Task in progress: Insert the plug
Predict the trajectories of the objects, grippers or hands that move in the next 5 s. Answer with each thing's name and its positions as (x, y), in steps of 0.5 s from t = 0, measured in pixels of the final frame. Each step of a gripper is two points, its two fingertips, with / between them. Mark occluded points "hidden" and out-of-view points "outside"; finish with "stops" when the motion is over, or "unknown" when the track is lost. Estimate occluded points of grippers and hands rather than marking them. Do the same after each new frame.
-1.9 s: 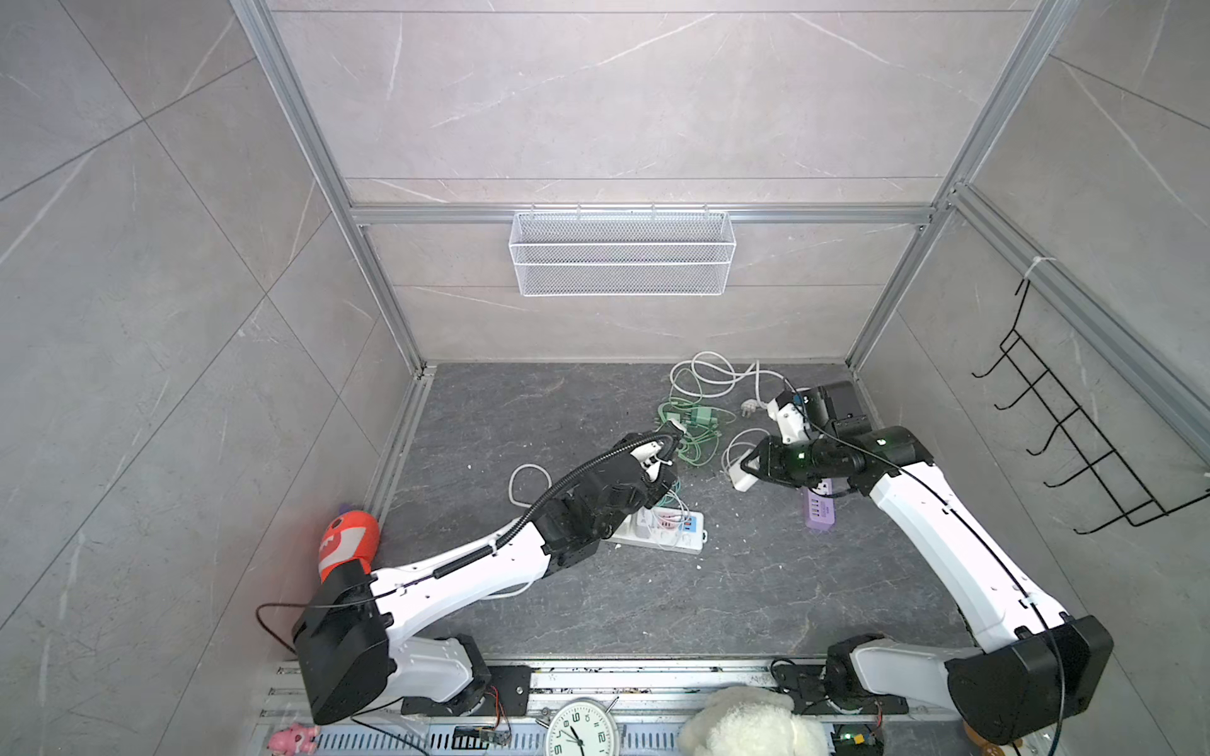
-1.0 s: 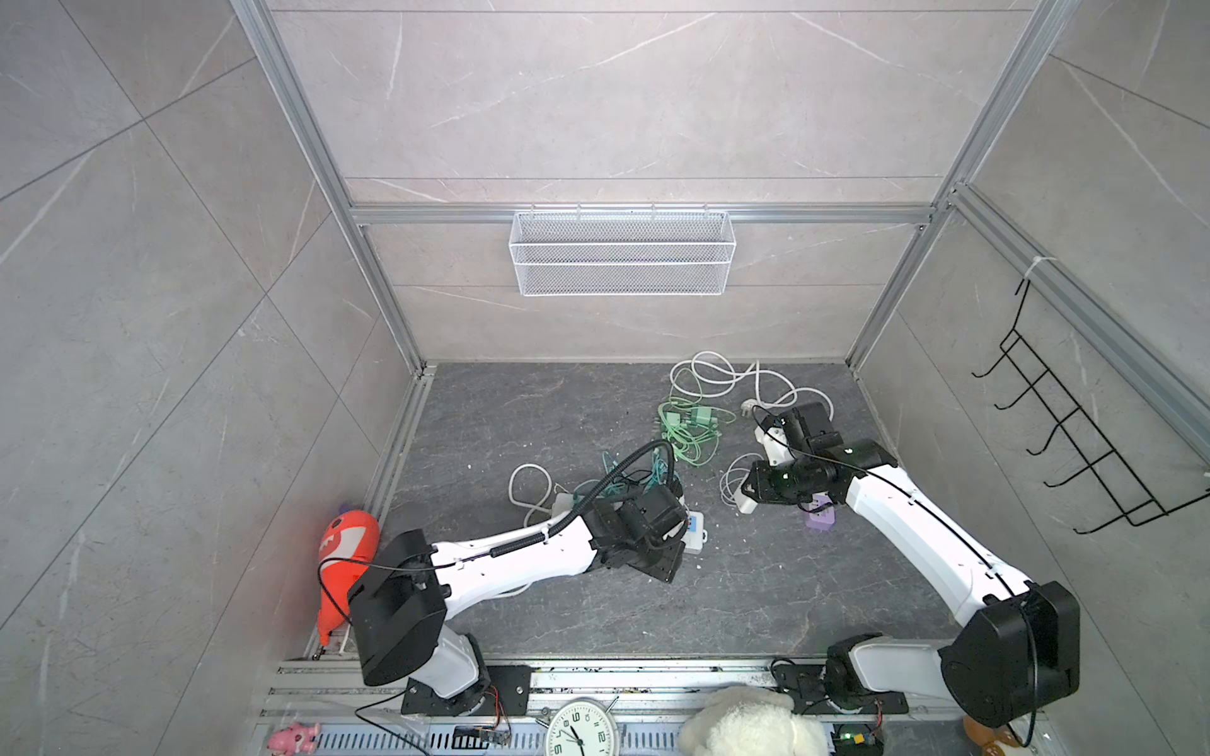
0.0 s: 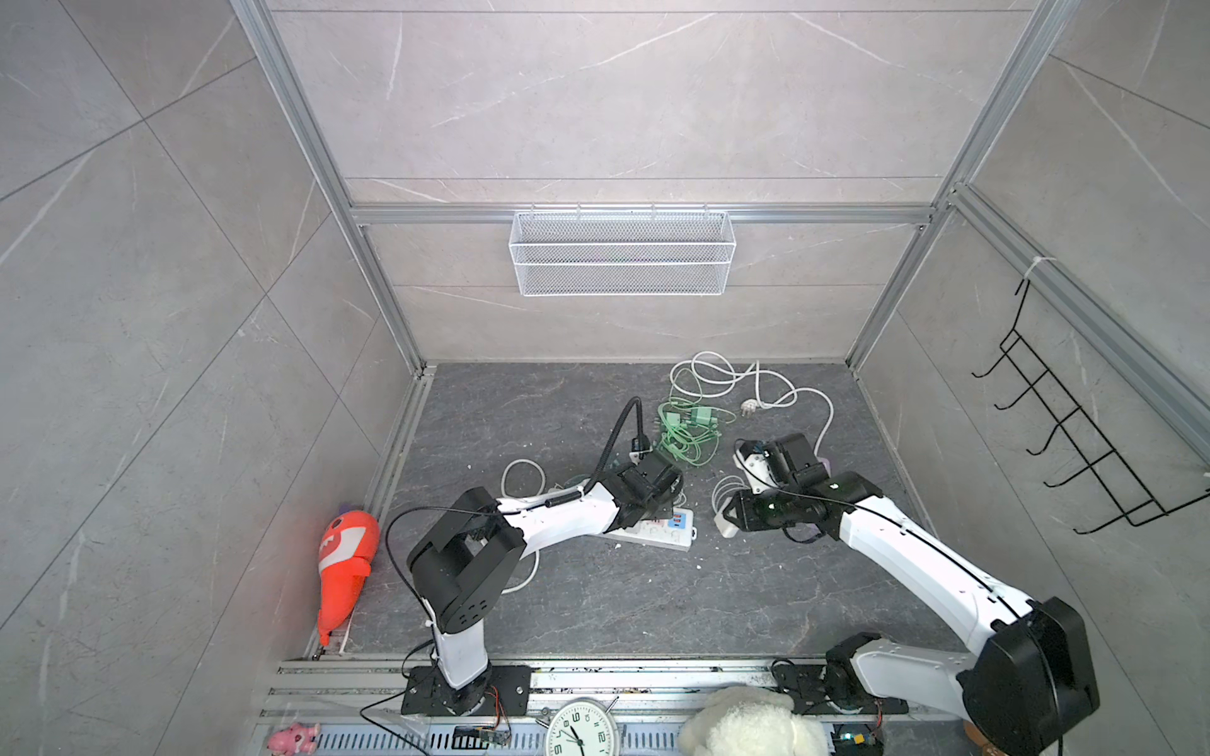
white power strip: (618, 520) (591, 517) (584, 516) stops
white charger plug: (726, 524) (678, 518) (635, 503) hidden hidden hidden hidden hidden hidden hidden hidden
teal charger with cable: (616, 480) (615, 485) (605, 478) (600, 478) (595, 478) (592, 478) (587, 478) stops
robot's left gripper: (653, 499)/(654, 499) (618, 496)/(619, 496) (607, 494)/(608, 494) (598, 491)/(599, 491) (597, 493)/(598, 492) (592, 498)/(599, 496) (592, 502)/(602, 499) (591, 508)/(603, 505) (584, 527)/(597, 525) stops
robot's right gripper: (726, 515)/(737, 514) (675, 511)/(684, 505) (634, 510)/(641, 501) (620, 509)/(626, 500) (616, 506)/(621, 495) (610, 512)/(615, 501) stops

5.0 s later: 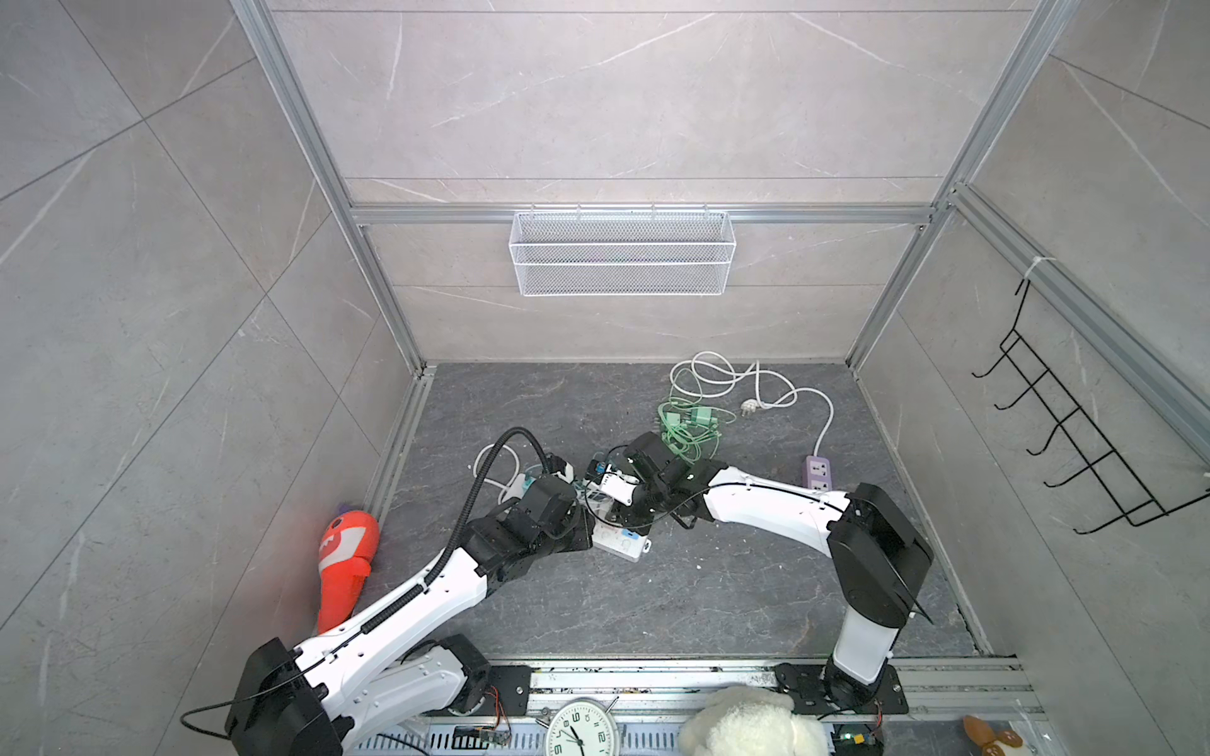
white power strip: (580, 520) (580, 520) (580, 520) (580, 520) (579, 521) (550, 513) (497, 492) (488, 483) stops
teal charger with cable: (580, 478) (580, 478) (580, 478) (580, 478) (577, 478) (557, 471) (521, 459) stops
robot's left gripper: (580, 523)/(593, 521) (578, 525)/(591, 523) (576, 525)/(590, 523) (575, 526)/(589, 524) (570, 522)/(584, 520) (542, 519)/(566, 515) (505, 516)/(532, 507) (496, 524)/(525, 514) (488, 531)/(518, 520) stops
robot's right gripper: (609, 518)/(613, 507) (618, 521)/(623, 509) (613, 519)/(617, 508) (609, 519)/(613, 508) (607, 524)/(612, 513) (584, 521)/(590, 510) (507, 490)/(515, 481) (499, 485)/(510, 476) stops

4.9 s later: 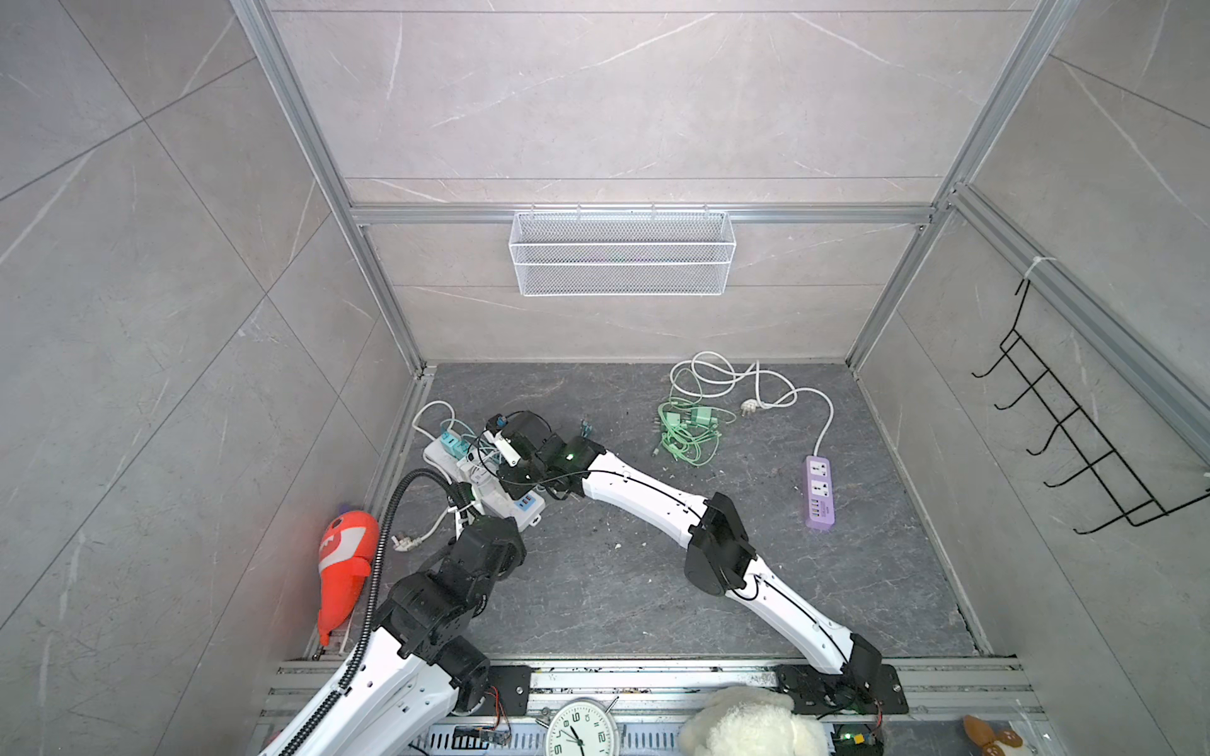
purple power strip: (819, 491) (819, 491) (819, 491) (819, 491) (819, 491) (818, 491) (816, 491) (803, 494) (741, 503) (703, 500) (673, 497)
robot's left gripper: (483, 533)/(514, 522) (480, 533)/(511, 521) (481, 529)/(514, 518) (505, 505)/(538, 497) (542, 480)/(575, 478) (548, 483)/(581, 483) (547, 483)/(581, 483) (547, 483)/(581, 483) (557, 483)/(590, 483) (579, 496)/(611, 500) (621, 516)/(651, 533)
robot's right gripper: (499, 479)/(505, 474) (503, 494)/(516, 484) (521, 510)/(535, 499) (617, 500)/(633, 492) (775, 466)/(800, 473) (807, 477)/(834, 485) (806, 479)/(836, 488) (795, 486)/(819, 494) (728, 495)/(750, 504) (660, 491)/(685, 505) (669, 478)/(697, 491)

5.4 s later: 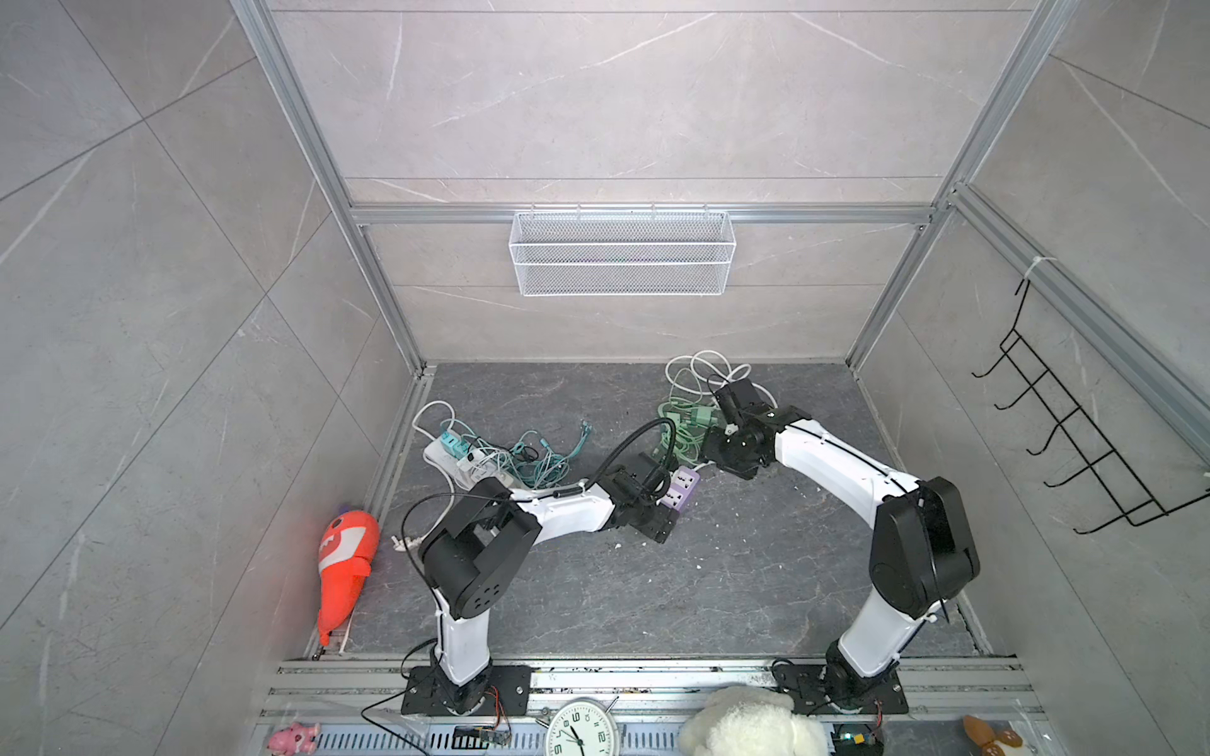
purple power strip: (673, 499) (675, 499) (688, 516) (685, 519) stops
green charger plug: (703, 414) hidden hidden hidden hidden hidden hidden hidden (718, 455) (720, 457) (739, 467)
robot's left gripper: (644, 507)/(673, 527) (656, 507)/(678, 525) (670, 522)/(686, 540) (663, 525)/(679, 545) (664, 505)/(681, 527) (660, 503)/(678, 526) (653, 491)/(672, 512) (667, 463)/(682, 487) (686, 450)/(695, 478) (691, 458)/(699, 487) (719, 463)/(726, 491)
robot's right gripper: (700, 456)/(728, 467) (696, 420)/(717, 426) (691, 415)/(710, 419) (696, 411)/(717, 413) (694, 414)/(716, 413) (691, 414)/(711, 412) (696, 422)/(713, 420) (711, 451)/(729, 449) (726, 475)/(745, 474) (722, 469)/(746, 469) (750, 480)/(774, 484)

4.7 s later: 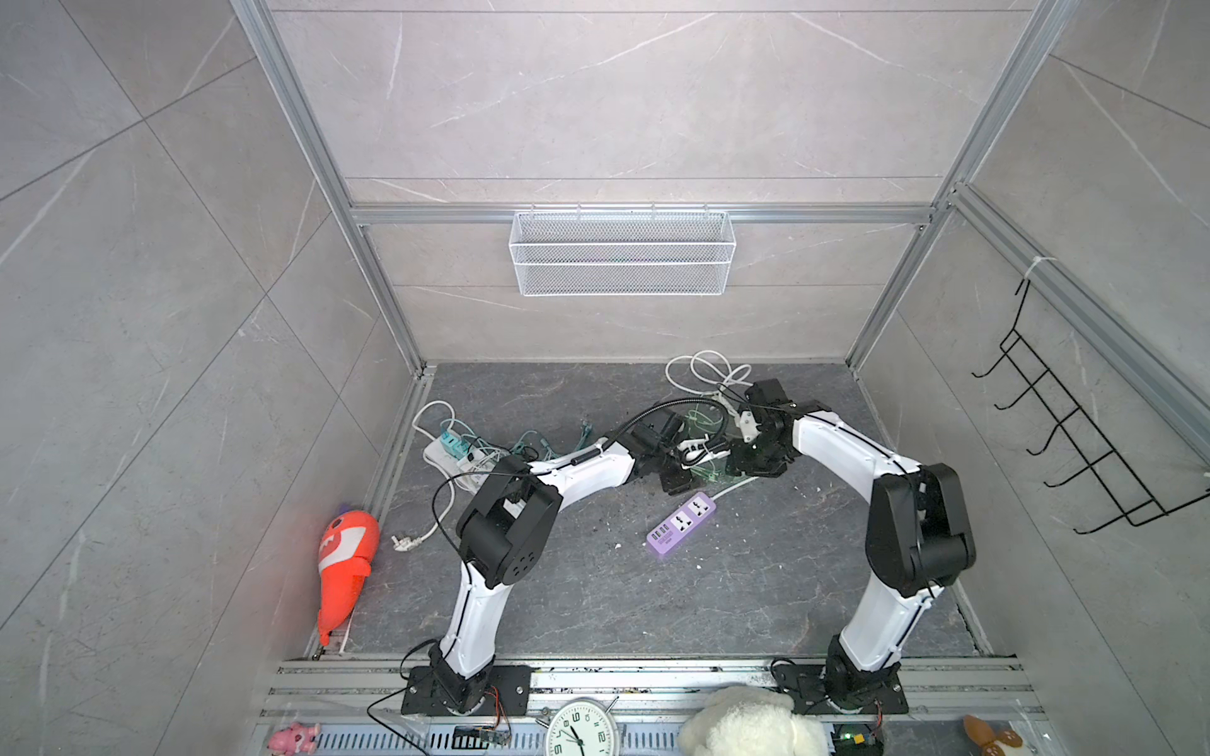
green charger plug: (728, 459) (745, 471) (743, 467) (741, 465) (741, 463) (741, 463) (741, 463) (741, 463) (701, 414) (689, 426) (684, 430)
robot's left gripper: (697, 457)/(705, 486) (725, 467)/(731, 494) (725, 459)/(735, 484) (725, 459)/(738, 483) (729, 449)/(743, 472) (724, 457)/(738, 479) (727, 460)/(738, 478) (726, 462)/(734, 476) (690, 412)/(703, 426) (679, 429)/(692, 443) (675, 434)/(689, 448)
robot's right gripper: (727, 472)/(750, 472) (756, 485)/(781, 490) (765, 486)/(789, 492) (764, 487)/(787, 493) (764, 490)/(787, 496) (765, 492)/(788, 498) (768, 491)/(790, 497) (771, 491)/(794, 497) (753, 495)/(768, 504) (710, 456)/(721, 465) (687, 425)/(699, 431)

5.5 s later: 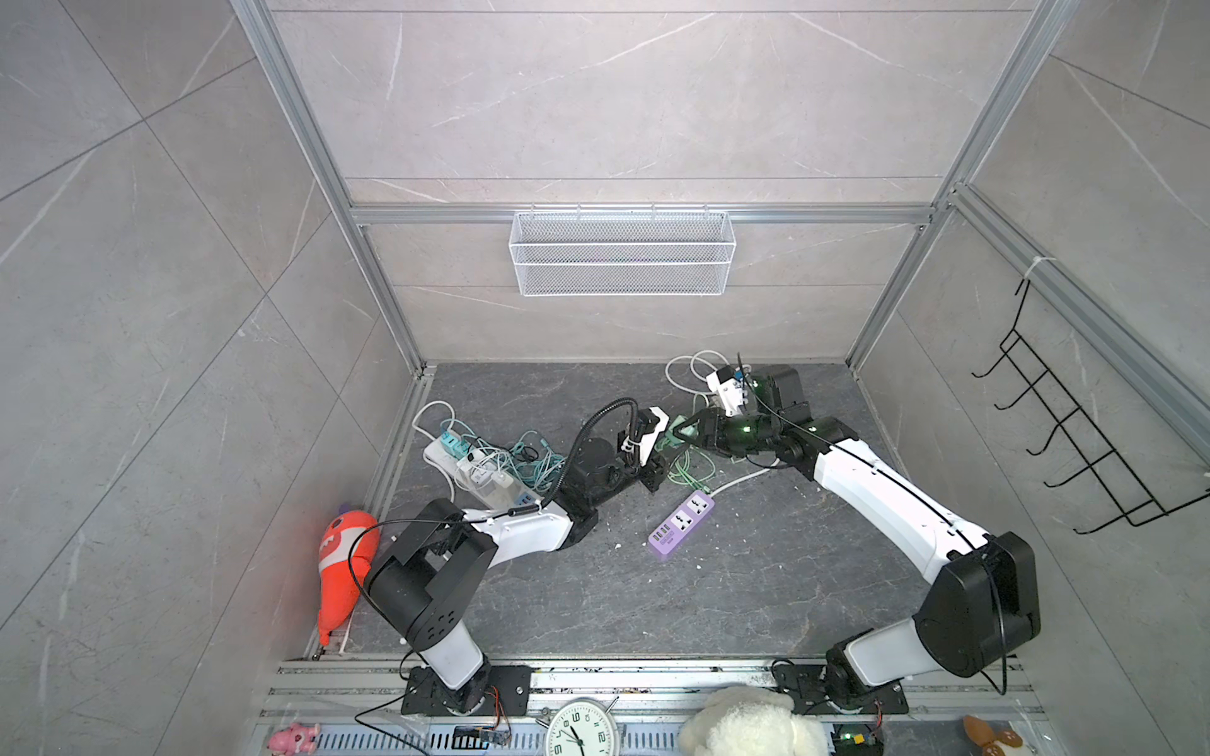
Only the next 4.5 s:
green charger plug: (679, 433) (678, 433) (679, 434) (705, 442) (705, 482) hidden hidden hidden hidden hidden
robot's left gripper: (675, 430)/(688, 444) (675, 431)/(688, 445) (669, 431)/(689, 451) (612, 443)/(639, 464) (583, 496)/(611, 512) (599, 513)/(623, 527) (613, 509)/(636, 523) (592, 512)/(617, 524) (581, 513)/(607, 524) (579, 513)/(606, 525)
robot's right gripper: (673, 432)/(685, 437) (672, 428)/(683, 432) (679, 433)/(687, 435) (701, 437)/(711, 436) (701, 485)/(711, 482) (709, 492)/(721, 494) stops

